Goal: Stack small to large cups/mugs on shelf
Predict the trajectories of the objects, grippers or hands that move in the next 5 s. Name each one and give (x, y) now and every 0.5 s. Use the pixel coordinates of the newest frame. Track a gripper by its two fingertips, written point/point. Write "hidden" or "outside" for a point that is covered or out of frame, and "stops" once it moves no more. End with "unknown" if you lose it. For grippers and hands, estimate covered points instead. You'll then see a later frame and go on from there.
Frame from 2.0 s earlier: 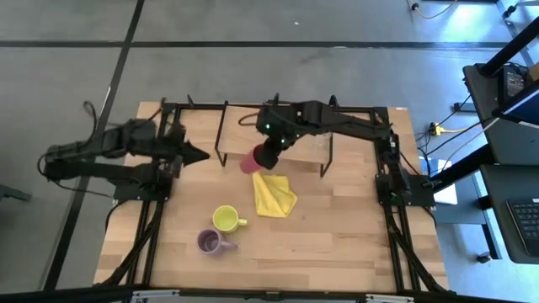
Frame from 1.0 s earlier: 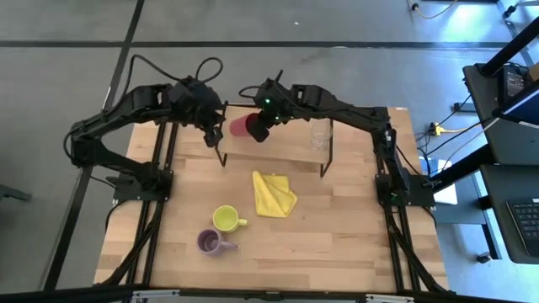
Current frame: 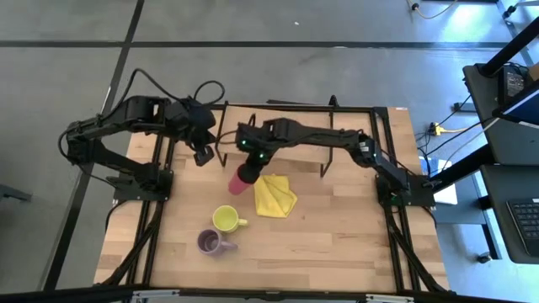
pink plastic cup: (240, 181) (241, 187) (242, 187) (242, 187) (241, 187) (241, 187) (241, 187) (241, 187) (241, 187) (245, 186) (236, 154)
robot's left gripper: (217, 140)/(217, 140) (221, 157)/(221, 157) (223, 161)/(223, 161) (223, 168)/(223, 168) (226, 177)/(226, 179) (217, 167)/(220, 173) (217, 171)/(222, 179) (228, 174)/(234, 181) (231, 176)/(237, 182) (236, 179)/(237, 181) (226, 147)/(226, 147)
robot's right gripper: (250, 170)/(250, 169) (249, 175)/(249, 175) (249, 180)/(250, 178) (244, 180)/(246, 177) (246, 179)/(248, 176) (239, 175)/(241, 171) (232, 152)/(237, 144) (257, 105)/(264, 95) (279, 86)/(286, 77) (277, 91)/(284, 82) (291, 87)/(298, 79)

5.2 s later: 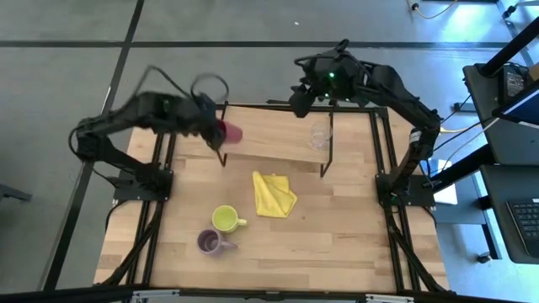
robot's left gripper: (216, 124)/(216, 124) (223, 116)/(224, 117) (221, 113)/(221, 113) (227, 113)/(227, 113) (228, 112)/(231, 115) (224, 96)/(227, 100) (209, 161)/(211, 166) (200, 212)/(203, 218) (199, 229)/(203, 236) (200, 233)/(204, 239) (201, 233)/(201, 234)
robot's right gripper: (292, 88)/(299, 81) (301, 86)/(310, 81) (304, 88)/(312, 82) (303, 88)/(312, 82) (303, 88)/(312, 82) (300, 86)/(308, 80) (294, 92)/(301, 85) (294, 97)/(300, 90) stops

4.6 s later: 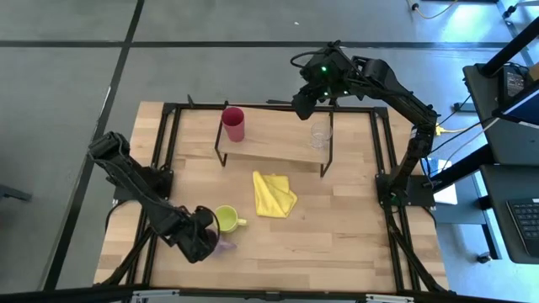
purple mug: (213, 243) (207, 238) (209, 219) (229, 183) (246, 167) (260, 157) (267, 144) (267, 140) (268, 136) stops
robot's left gripper: (200, 233)/(204, 239) (200, 231)/(201, 232) (199, 202)/(199, 204) (229, 160)/(229, 162) (248, 148)/(247, 149) (259, 140)/(259, 141) (266, 124)/(266, 126) (267, 120)/(267, 123) (271, 116)/(271, 120) (260, 115)/(261, 119) (248, 123)/(249, 128)
robot's right gripper: (294, 97)/(300, 91) (296, 101)/(303, 94) (299, 105)/(305, 98) (304, 106)/(311, 100) (304, 102)/(312, 97) (303, 101)/(311, 97) (304, 112)/(311, 107) (302, 121)/(308, 115) (303, 117)/(310, 110) (302, 123)/(309, 116) (291, 131)/(291, 131)

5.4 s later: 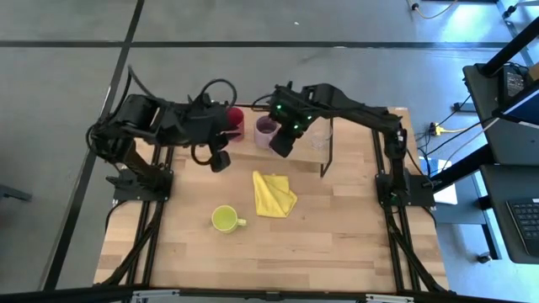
robot's left gripper: (238, 129)/(239, 134) (232, 134)/(233, 138) (231, 135)/(233, 140) (231, 137)/(233, 142) (231, 137)/(233, 142) (231, 137)/(233, 142) (235, 151)/(236, 156) (213, 178)/(215, 182) (209, 208)/(211, 210) (213, 217)/(216, 219) (213, 216)/(217, 218)
robot's right gripper: (280, 143)/(280, 143) (271, 149)/(271, 149) (278, 142)/(278, 141) (278, 136)/(279, 135) (276, 136)/(277, 135) (275, 136)/(275, 135) (284, 144)/(285, 141) (279, 157)/(282, 146) (282, 147)/(286, 136) stops

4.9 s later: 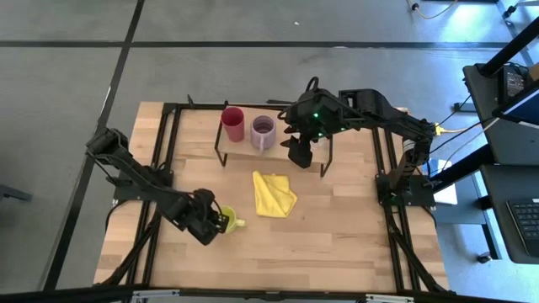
lime green mug: (225, 220) (227, 223) (238, 207) (268, 163) (285, 148) (293, 137) stops
robot's left gripper: (213, 217)/(216, 219) (219, 214)/(220, 214) (231, 191)/(232, 191) (270, 148)/(270, 148) (289, 126)/(289, 126) (296, 119)/(296, 119) stops
robot's right gripper: (281, 145)/(285, 134) (282, 145)/(285, 133) (298, 131)/(303, 120) (306, 114)/(313, 105) (321, 102)/(330, 95) (320, 109)/(329, 102) (318, 115)/(327, 108) (310, 128)/(314, 125) (301, 131)/(304, 128) stops

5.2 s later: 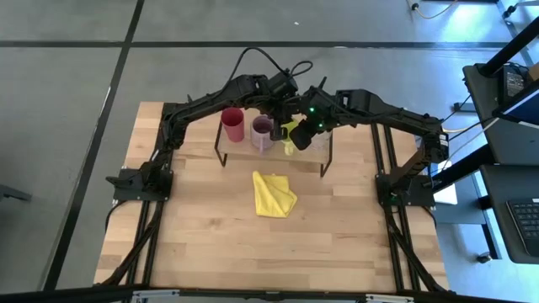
robot's left gripper: (293, 120)/(293, 120) (293, 120)/(293, 122) (293, 120)/(293, 122) (292, 117)/(292, 122) (292, 116)/(292, 120) (293, 117)/(293, 122) (295, 120)/(294, 124) (295, 118)/(295, 122) (293, 107)/(293, 111) (264, 127)/(263, 133) (244, 159)/(243, 165)
robot's right gripper: (298, 130)/(301, 127) (299, 131)/(302, 128) (299, 131)/(302, 128) (299, 129)/(302, 126) (299, 129)/(303, 126) (299, 129)/(303, 126) (300, 126)/(303, 123) (300, 125)/(303, 122) (299, 98)/(302, 94) (327, 109)/(329, 104) (342, 146)/(341, 140)

